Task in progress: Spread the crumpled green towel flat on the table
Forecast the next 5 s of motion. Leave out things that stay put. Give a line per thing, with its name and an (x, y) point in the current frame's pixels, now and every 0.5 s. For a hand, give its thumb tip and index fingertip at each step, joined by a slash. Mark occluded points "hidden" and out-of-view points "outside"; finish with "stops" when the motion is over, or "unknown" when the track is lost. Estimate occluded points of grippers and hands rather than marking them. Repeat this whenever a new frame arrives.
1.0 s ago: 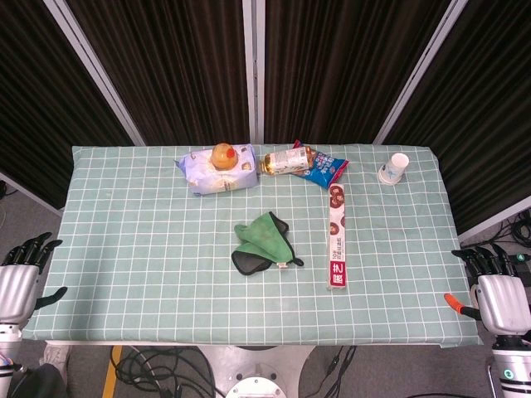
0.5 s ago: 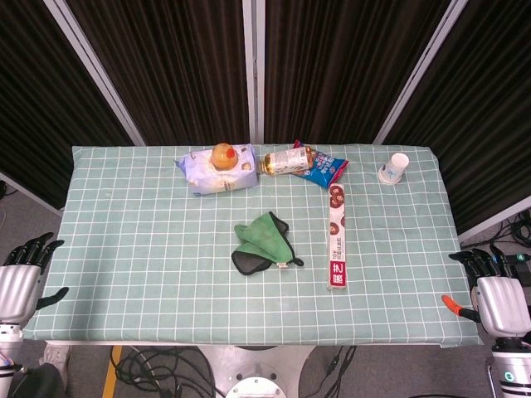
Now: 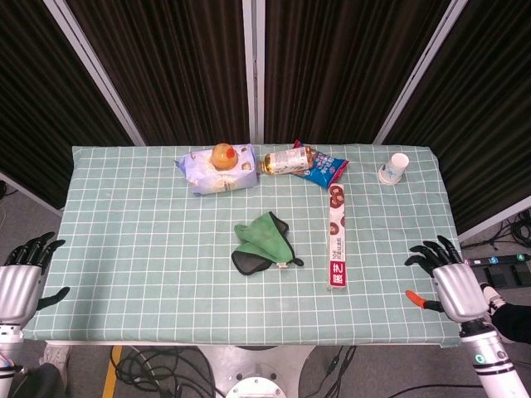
green towel with black trim: (263, 244) (263, 244) (263, 244) (263, 244) (261, 244) (257, 244) (260, 235) stops
left robot hand: (69, 289)/(65, 241) (66, 289)/(60, 242) (65, 288)/(60, 240) (62, 289)/(56, 242) (69, 290)/(66, 243) (109, 276)/(112, 230) (159, 260)/(164, 220) (194, 249)/(191, 216) (223, 250)/(216, 228) (234, 257)/(226, 243) (236, 262)/(228, 249)
right robot hand: (407, 293)/(406, 264) (340, 280)/(333, 257) (302, 269)/(295, 250) (285, 264)/(280, 245) (284, 256)/(279, 247) (273, 235)/(269, 227) (258, 211)/(256, 203) (251, 206)/(249, 197) (247, 213)/(243, 204) (244, 210)/(239, 202) (244, 209)/(239, 200)

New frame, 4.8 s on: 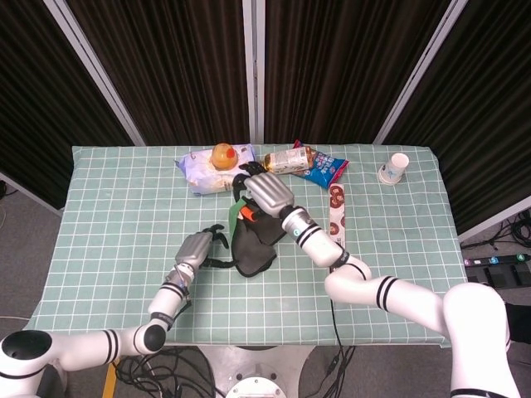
green towel with black trim: (256, 235) (257, 235) (256, 235) (254, 234) (250, 221) (239, 198) (235, 205) (240, 237) (244, 255) (245, 269) (245, 269)
left robot hand: (236, 262)/(227, 247) (238, 261)/(229, 251) (234, 261)/(230, 253) (221, 255)/(222, 248) (203, 228)/(202, 222) (185, 197)/(182, 190) (180, 213)/(176, 205) (183, 258)/(179, 252) (187, 285)/(189, 266) (179, 290)/(189, 249) (162, 271)/(169, 227)
right robot hand: (242, 209)/(237, 201) (246, 209)/(241, 200) (250, 209)/(247, 200) (264, 210)/(261, 200) (279, 200)/(277, 189) (277, 187)/(276, 176) (276, 213)/(275, 202) (282, 261)/(281, 250) (288, 292)/(283, 271) (312, 296)/(300, 260) (343, 271)/(328, 235)

